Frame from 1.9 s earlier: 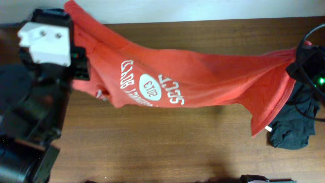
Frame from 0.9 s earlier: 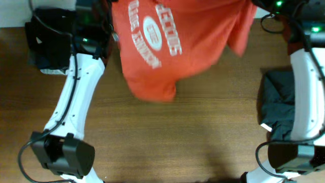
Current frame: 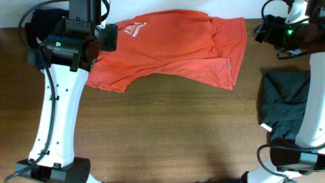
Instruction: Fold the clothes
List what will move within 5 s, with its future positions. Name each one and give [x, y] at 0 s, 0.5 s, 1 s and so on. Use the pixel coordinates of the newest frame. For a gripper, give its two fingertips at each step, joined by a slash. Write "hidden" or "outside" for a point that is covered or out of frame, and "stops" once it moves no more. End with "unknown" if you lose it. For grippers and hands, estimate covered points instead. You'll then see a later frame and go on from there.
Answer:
robot's left gripper: [86, 30]/[110, 34] [101, 53]/[127, 51] [92, 74]/[113, 63] [105, 83]/[120, 73] [105, 89]/[121, 75] [106, 98]/[123, 84] stops
robot's right gripper: [252, 32]/[275, 42] [248, 39]/[271, 49] [226, 46]/[247, 52] [224, 47]/[246, 48] [220, 49]/[241, 48] [211, 57]/[230, 55] [210, 58]/[228, 57] [211, 61]/[229, 59] [213, 61]/[226, 60] [219, 63]/[225, 62] [223, 61]/[224, 61]

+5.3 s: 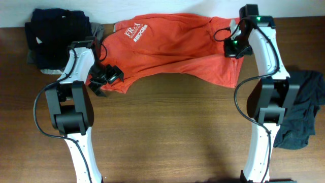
red T-shirt: [167, 50] [165, 51] [164, 51] [162, 53] [162, 58] [166, 66] [169, 73] [170, 76] [171, 79] [173, 81] [176, 82]
robot's left gripper: [107, 96]/[123, 82] [113, 88]/[117, 85] [114, 96]/[114, 96] [103, 96]/[103, 96] [103, 96]/[103, 96] [95, 94]/[95, 94] [106, 96]/[106, 96] [112, 96]/[112, 96] [94, 98]/[94, 98] [95, 101]/[95, 101] [99, 92]/[99, 92]
robot's right gripper: [227, 56]/[228, 56] [224, 56]/[225, 56] [221, 59]/[221, 59] [232, 64]/[233, 64] [232, 66]/[232, 66] [241, 64]/[241, 64] [247, 84]/[247, 84] [249, 82]/[249, 82] [238, 103]/[238, 103] [234, 113]/[234, 113] [232, 115]/[233, 115]

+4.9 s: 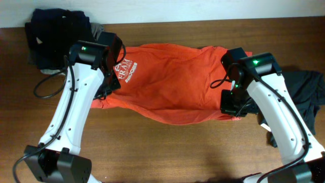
robot's left gripper: [99, 94]/[99, 94] [100, 85]/[100, 85] [104, 89]/[104, 89] [108, 81]/[108, 81] [109, 74]/[111, 73] [112, 74]/[114, 73] [101, 77]/[125, 70] [104, 85]/[128, 80] [121, 90]/[134, 84] [124, 92]/[136, 85] [121, 87]/[131, 81]
robot's right gripper: [232, 115]/[233, 115] [232, 124]/[232, 124] [230, 116]/[230, 116] [234, 112]/[236, 112] [232, 115]/[234, 116] [230, 111]/[233, 112] [232, 108]/[247, 112] [221, 104]/[236, 109] [219, 102]/[234, 108] stops

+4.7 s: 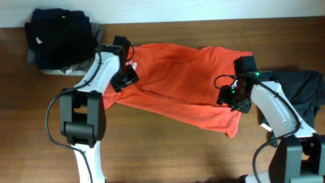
robot's left gripper: [121, 90]/[133, 84] [124, 84]/[129, 81] [133, 70]/[134, 70] [122, 87]/[142, 78] [110, 91]/[132, 83] [97, 80]/[121, 82] [100, 81]/[123, 86] [102, 83]/[123, 89] [101, 84]/[120, 90] [103, 84]/[118, 89] [106, 84]/[113, 86]

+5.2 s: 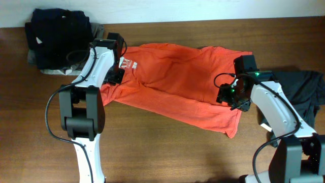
robot's left gripper: [106, 83]/[110, 84] [107, 72]/[107, 72] [105, 63]/[107, 63] [93, 56]/[114, 62] [93, 60]/[115, 67] [136, 59]/[157, 63] [128, 71]/[150, 74] [123, 80]/[137, 81] [126, 86]/[126, 86] [123, 92]/[123, 92] [118, 95]/[118, 95]
robot's right gripper: [218, 100]/[234, 105] [218, 100]/[234, 106] [218, 100]/[234, 106] [218, 100]/[234, 106] [217, 95]/[234, 102] [214, 92]/[236, 100] [210, 103]/[226, 110] [209, 113]/[212, 114] [210, 119]/[210, 119] [211, 123]/[211, 123] [212, 123]/[212, 123]

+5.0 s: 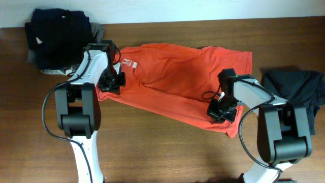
robot's left gripper: [118, 95]/[118, 95] [112, 102]/[112, 102] [116, 112]/[116, 112] [121, 120]/[121, 120] [110, 101]/[118, 98] [111, 60]/[133, 54] [115, 41]/[136, 37] [122, 51]/[142, 49] [133, 58]/[153, 58] [137, 59]/[144, 59] [131, 42]/[134, 42]
robot's right gripper: [212, 123]/[212, 123] [216, 122]/[216, 122] [226, 117]/[227, 117] [237, 105]/[238, 106] [233, 83]/[251, 94] [220, 75]/[239, 85] [196, 81]/[217, 85] [195, 82]/[217, 85] [195, 82]/[217, 86] [195, 91]/[217, 94] [195, 90]/[216, 93]

